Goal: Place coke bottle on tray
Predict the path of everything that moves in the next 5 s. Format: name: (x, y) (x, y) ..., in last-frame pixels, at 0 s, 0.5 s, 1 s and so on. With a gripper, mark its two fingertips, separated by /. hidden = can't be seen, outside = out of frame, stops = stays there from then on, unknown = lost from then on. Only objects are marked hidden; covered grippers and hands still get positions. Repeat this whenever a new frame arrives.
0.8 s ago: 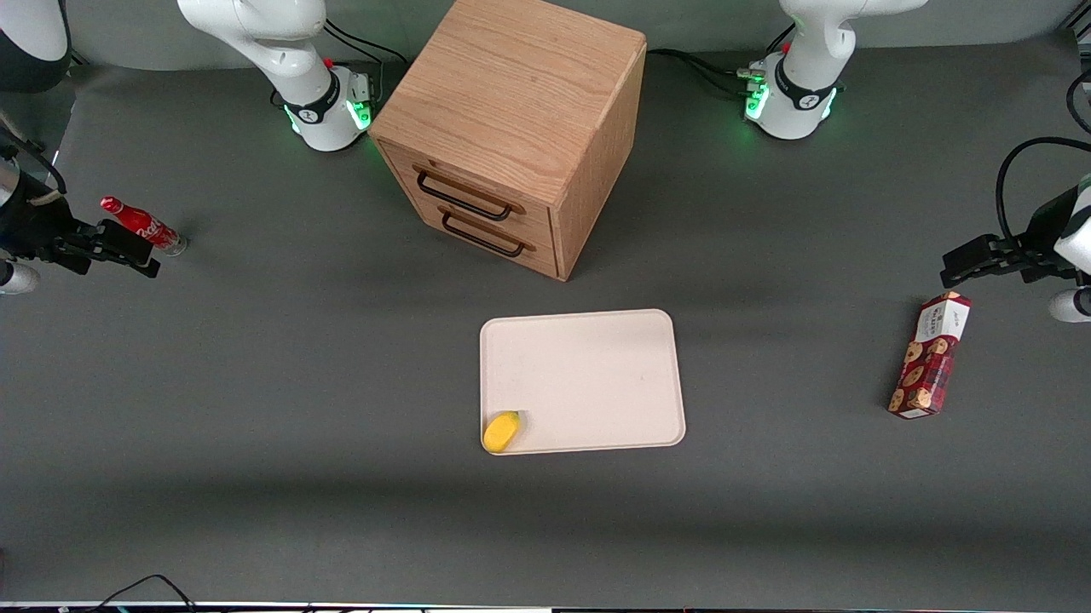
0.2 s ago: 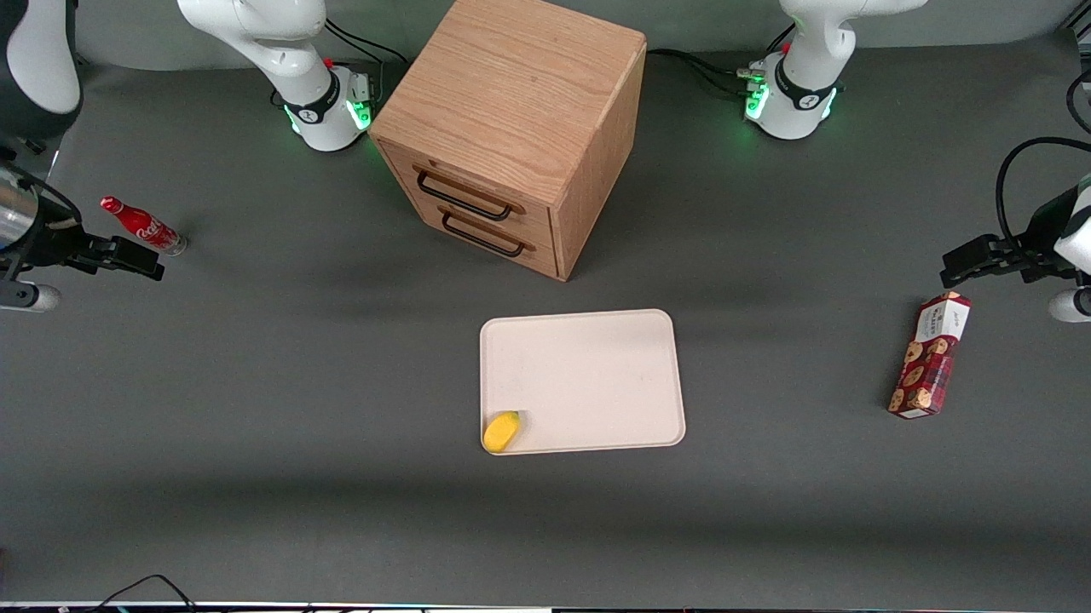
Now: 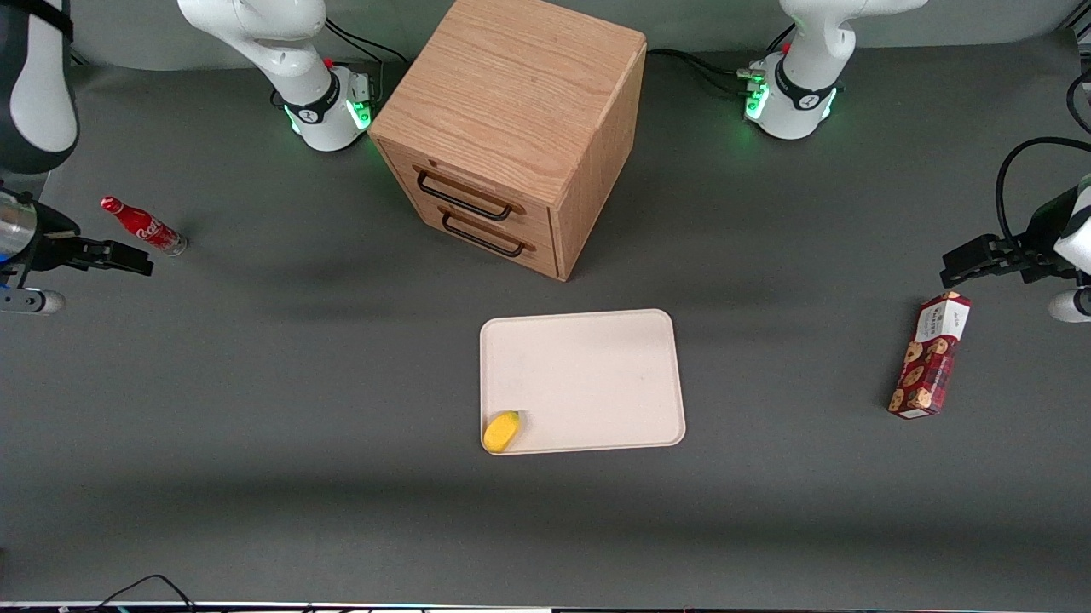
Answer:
red coke bottle: (145, 226) (145, 226) (145, 226) (145, 226) (144, 227) (143, 229) (137, 235) (118, 259) (209, 281) (374, 300) (473, 323)
left gripper: (147, 255)/(152, 271) (121, 215)/(127, 232) (117, 192)/(123, 211) (131, 189)/(136, 208) (131, 190)/(136, 209) (126, 192)/(131, 211) (117, 200)/(122, 219) (95, 225)/(100, 245) (194, 247)/(196, 267) (379, 267)/(374, 286) (500, 295)/(493, 311)

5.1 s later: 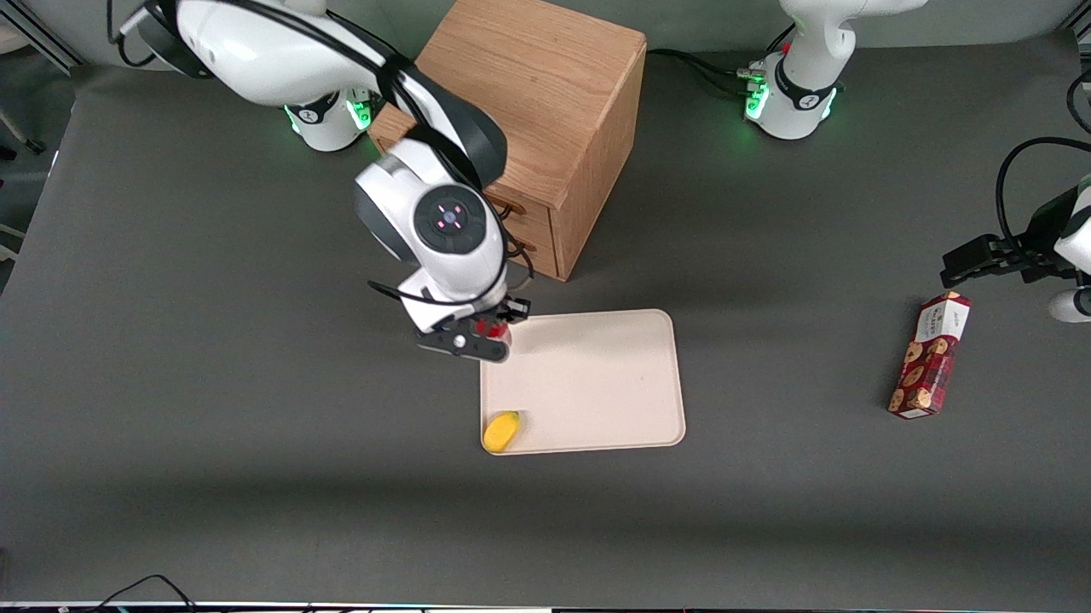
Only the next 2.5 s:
red coke bottle: (493, 330) (504, 351) stops
left gripper: (527, 305)/(520, 318) (538, 323)/(532, 339) (540, 327)/(535, 346) (462, 318)/(459, 339) (315, 297)/(316, 321) (196, 281)/(201, 306)

